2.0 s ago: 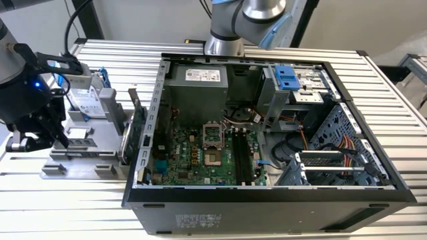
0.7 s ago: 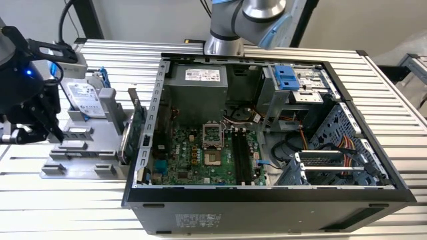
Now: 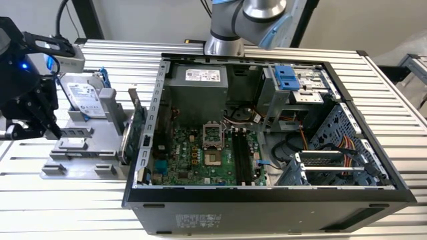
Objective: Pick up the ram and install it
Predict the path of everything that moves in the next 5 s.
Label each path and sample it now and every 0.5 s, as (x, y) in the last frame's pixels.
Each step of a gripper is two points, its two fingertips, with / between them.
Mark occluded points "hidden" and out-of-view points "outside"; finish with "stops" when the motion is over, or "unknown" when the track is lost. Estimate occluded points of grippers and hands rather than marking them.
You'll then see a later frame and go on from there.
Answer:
RAM stick: (57, 133) (55, 131) (53, 128) (51, 126) (49, 123) (47, 121) (46, 119) (44, 117) (43, 115) stops
gripper: (55, 136)/(55, 136) (54, 134)/(54, 134) (52, 132)/(52, 132) (50, 130)/(50, 130) (48, 127)/(48, 127) (47, 125)/(47, 125) (45, 122)/(45, 122) (43, 120)/(43, 120) (42, 118)/(42, 118) stops

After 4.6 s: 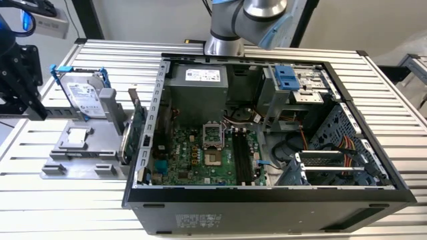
RAM stick: (41, 113) (41, 113) (42, 113) (43, 113) (47, 113) (49, 113) (50, 113) stops
gripper: (40, 116)/(40, 116) (40, 116)/(40, 116) (40, 116)/(40, 116) (43, 116)/(43, 116) (48, 116)/(48, 116) (52, 116)/(52, 116) stops

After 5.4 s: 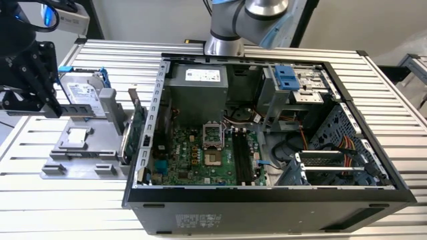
RAM stick: (53, 111) (57, 111) (60, 111) (64, 111) (67, 111) (71, 111) (74, 111) (78, 111) (82, 111) (86, 111) (91, 111)
gripper: (55, 114)/(55, 114) (59, 114)/(59, 114) (63, 114)/(63, 114) (66, 114)/(66, 114) (70, 114)/(70, 114) (74, 114)/(74, 114) (78, 114)/(78, 114) (82, 114)/(82, 114) (86, 114)/(86, 114) (90, 114)/(90, 114) (95, 114)/(95, 114)

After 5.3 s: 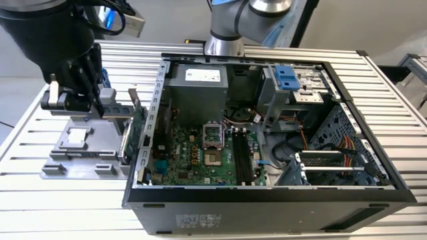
RAM stick: (93, 111) (98, 111) (103, 111) (108, 111) (112, 111) (117, 111) (122, 111) (127, 111) (132, 111) (138, 111) (144, 111)
gripper: (98, 114)/(98, 114) (103, 114)/(103, 114) (108, 114)/(108, 114) (112, 114)/(112, 114) (117, 114)/(117, 114) (123, 114)/(123, 114) (128, 114)/(128, 114) (134, 114)/(134, 114) (140, 114)/(140, 114) (145, 115)/(145, 115) (150, 115)/(150, 115)

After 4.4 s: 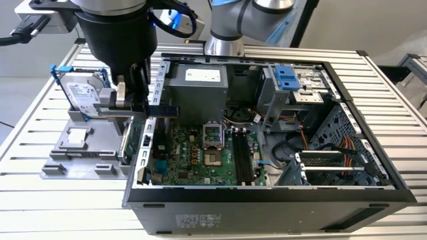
RAM stick: (137, 111) (142, 111) (148, 111) (154, 111) (160, 111) (166, 111) (172, 111) (177, 111) (182, 111) (187, 111) (193, 111)
gripper: (144, 115)/(144, 115) (149, 115)/(149, 115) (154, 115)/(154, 115) (160, 115)/(160, 115) (166, 115)/(166, 115) (171, 115)/(171, 115) (177, 115)/(177, 115) (182, 115)/(182, 115) (187, 115)/(187, 115) (192, 115)/(192, 115) (198, 115)/(198, 115)

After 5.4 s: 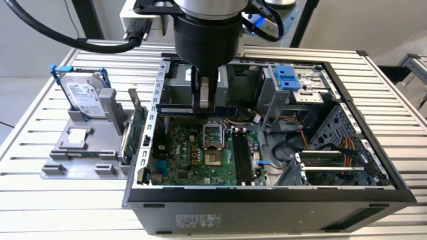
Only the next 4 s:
RAM stick: (197, 111) (204, 111) (209, 111) (215, 111) (221, 111) (225, 111) (228, 111) (232, 111) (236, 111)
gripper: (202, 115)/(202, 115) (207, 115)/(207, 115) (213, 115)/(213, 115) (218, 115)/(218, 115) (225, 115)/(225, 115) (229, 115)/(229, 115) (231, 115)/(231, 115) (236, 115)/(236, 115) (240, 115)/(240, 115)

